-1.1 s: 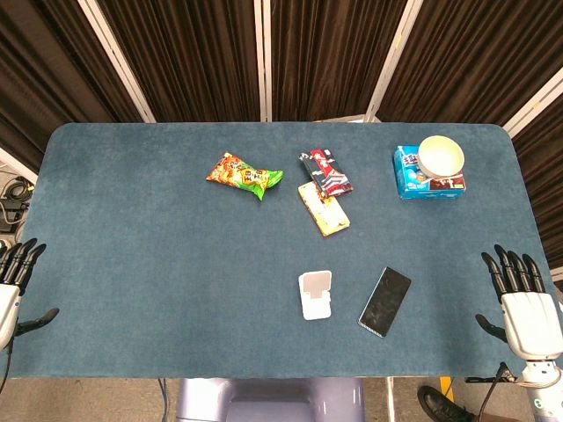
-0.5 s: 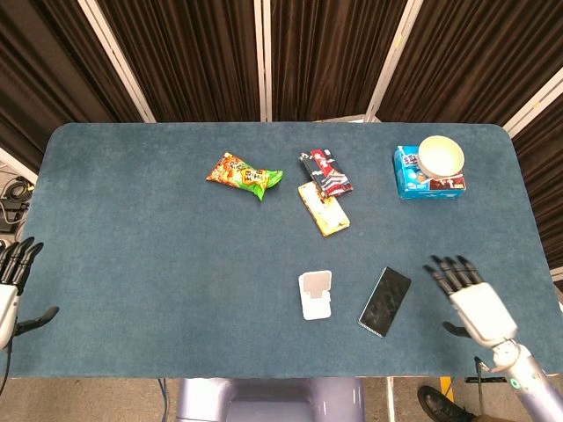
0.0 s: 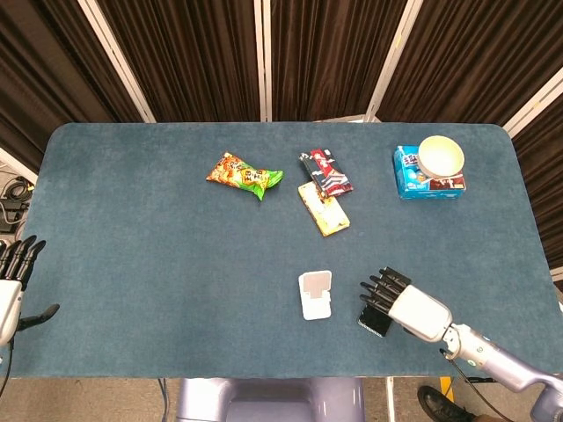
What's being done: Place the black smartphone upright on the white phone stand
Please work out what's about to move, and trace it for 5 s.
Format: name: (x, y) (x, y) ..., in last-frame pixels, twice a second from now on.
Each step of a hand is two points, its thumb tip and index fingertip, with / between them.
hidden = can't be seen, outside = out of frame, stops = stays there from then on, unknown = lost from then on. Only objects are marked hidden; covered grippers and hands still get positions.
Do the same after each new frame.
black smartphone: (384, 302) (384, 302) (386, 302) (395, 303) (399, 281) (390, 251) (347, 261) (324, 267) (316, 267) (316, 270) (317, 274)
right robot hand: (398, 324)/(360, 296) (395, 317)/(362, 300) (398, 315)/(369, 302) (406, 314)/(374, 300) (410, 293)/(382, 276) (404, 259)/(387, 235) (363, 268)/(347, 257) (342, 273)/(322, 264) (335, 273)/(311, 264) (335, 274)/(307, 266) (338, 276)/(299, 270)

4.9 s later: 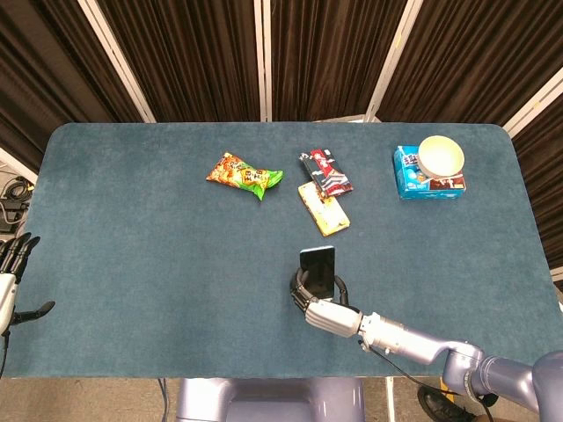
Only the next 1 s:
right robot hand: (335, 277)/(301, 270) (347, 273)/(294, 271) (392, 258)/(369, 232)

